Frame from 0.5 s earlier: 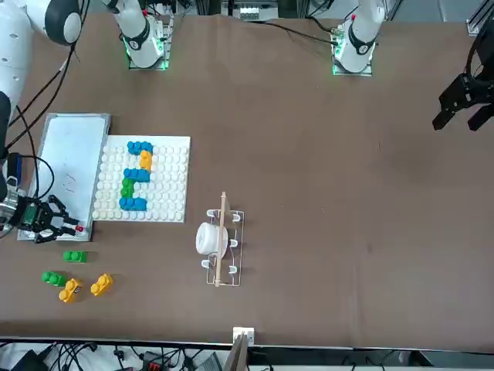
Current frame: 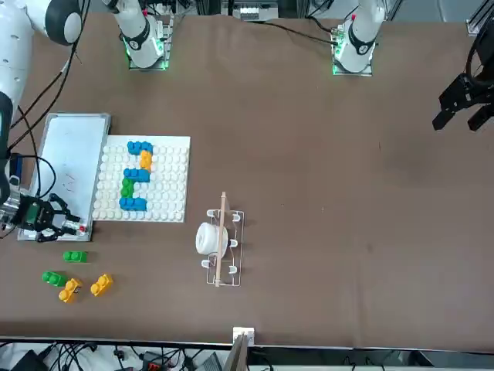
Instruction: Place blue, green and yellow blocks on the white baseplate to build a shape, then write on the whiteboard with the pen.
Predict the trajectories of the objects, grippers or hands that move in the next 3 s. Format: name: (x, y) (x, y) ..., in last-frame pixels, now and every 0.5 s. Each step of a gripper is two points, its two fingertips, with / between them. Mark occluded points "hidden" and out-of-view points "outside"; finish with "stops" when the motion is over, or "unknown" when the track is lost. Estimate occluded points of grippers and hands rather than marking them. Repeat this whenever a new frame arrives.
left gripper: (79, 220)/(76, 233) (72, 213)/(70, 233) (65, 207)/(63, 233) (51, 201)/(56, 227) (35, 195)/(44, 208) (36, 177)/(42, 185) (40, 162)/(49, 175)

